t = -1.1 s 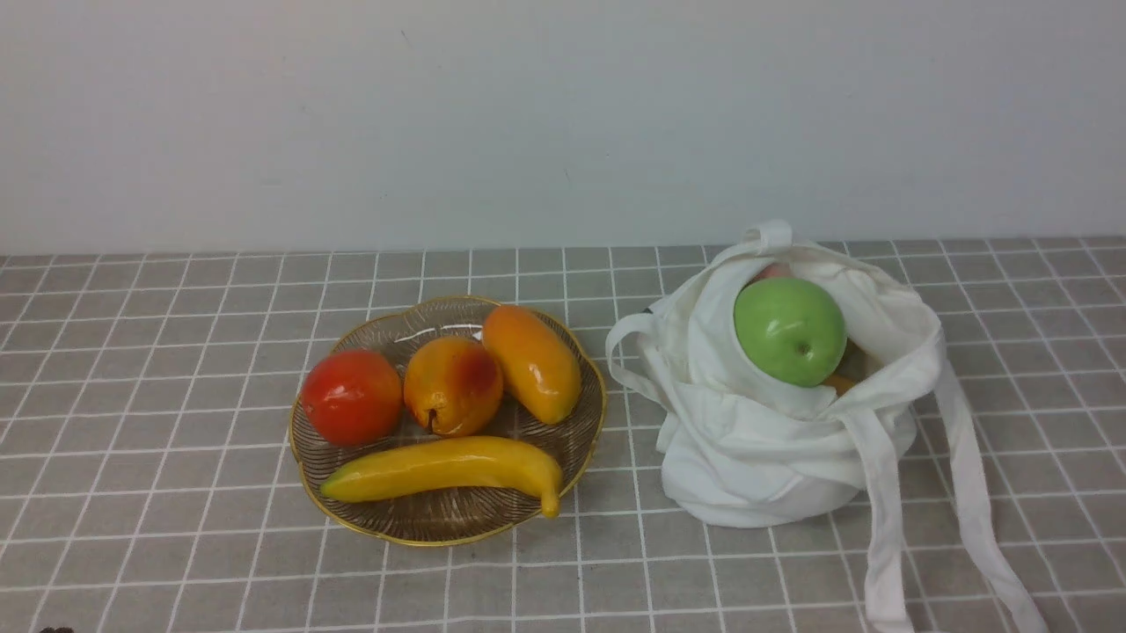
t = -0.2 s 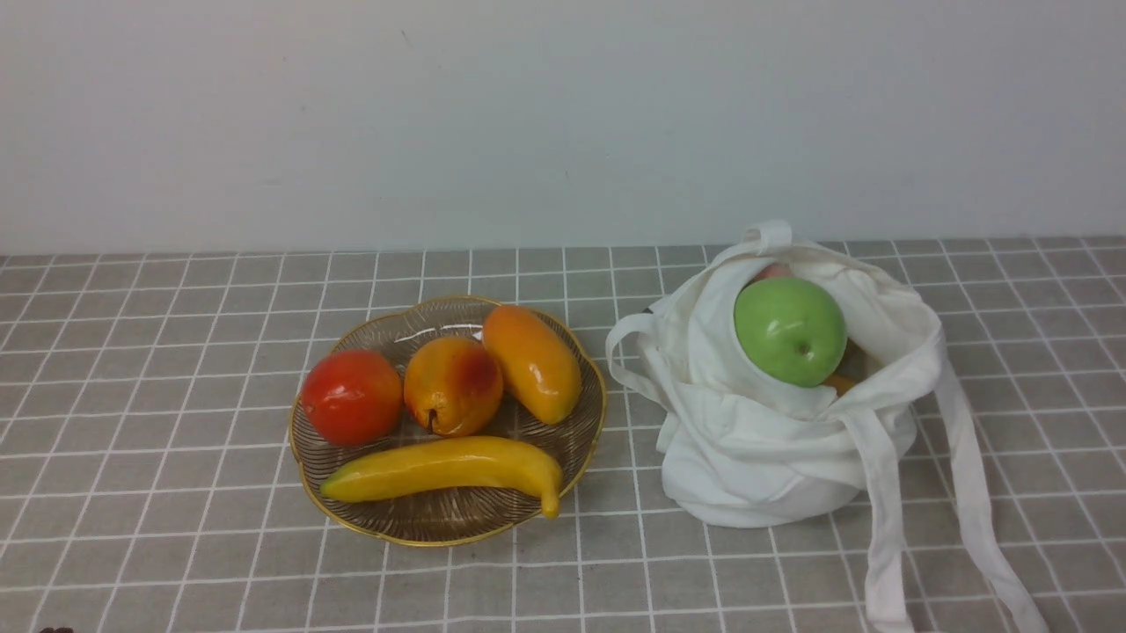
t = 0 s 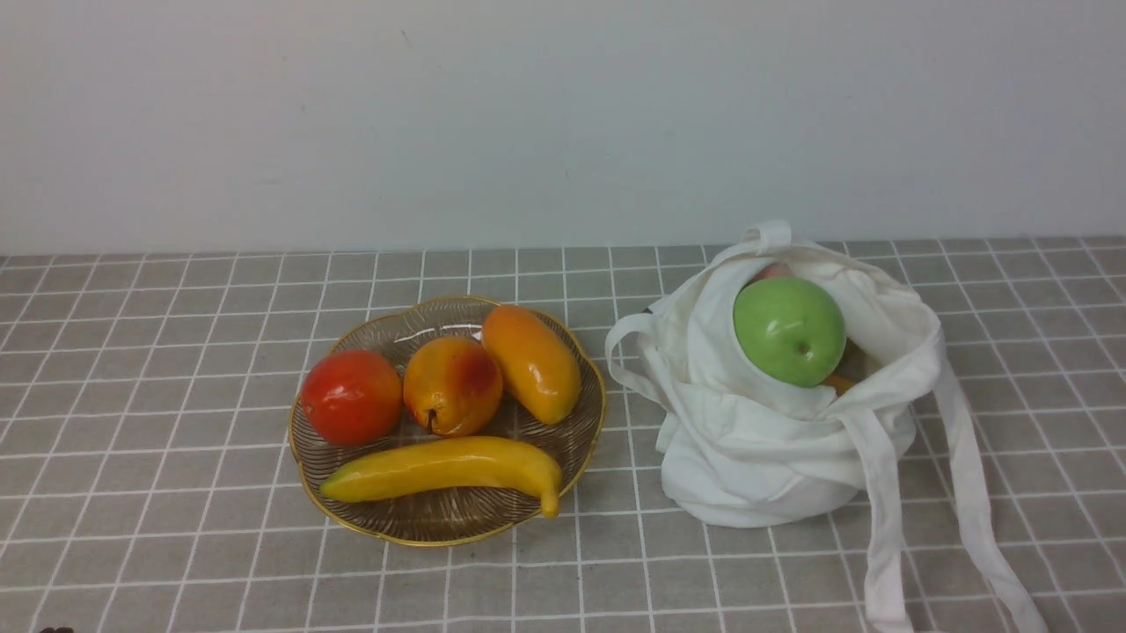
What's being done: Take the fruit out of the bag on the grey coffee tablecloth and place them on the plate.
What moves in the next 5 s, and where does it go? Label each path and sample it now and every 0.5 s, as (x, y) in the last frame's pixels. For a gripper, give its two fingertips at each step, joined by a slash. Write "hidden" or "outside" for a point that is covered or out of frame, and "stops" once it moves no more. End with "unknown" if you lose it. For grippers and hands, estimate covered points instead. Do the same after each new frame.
green apple: (790, 331) (790, 331) (790, 331) (790, 331) (790, 331) (790, 331) (784, 335) (804, 270) (732, 230) (527, 370) (486, 458)
robot's right gripper: outside outside outside (1099, 292)/(1099, 292) (877, 230)/(905, 230) (770, 289)/(857, 301) (742, 313)/(819, 330) (803, 275)/(879, 287) (703, 172)/(781, 175) (455, 424)/(526, 390) (444, 465)/(514, 421)

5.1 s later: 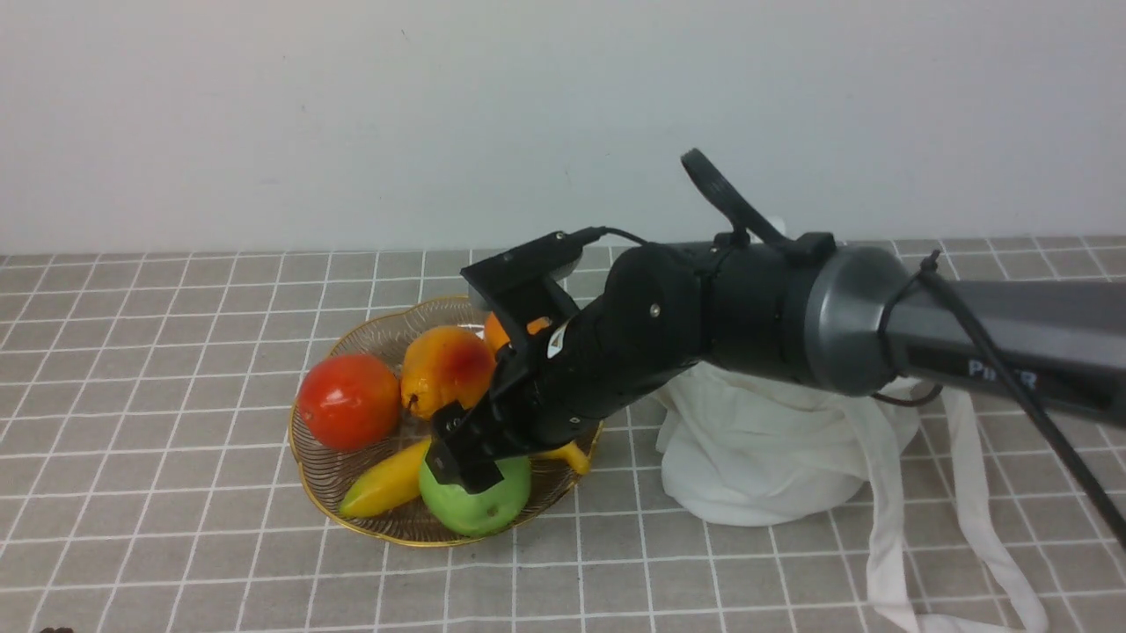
robot's right gripper: (441, 466)/(516, 419) (517, 344)/(582, 295) outside outside outside outside outside outside stops

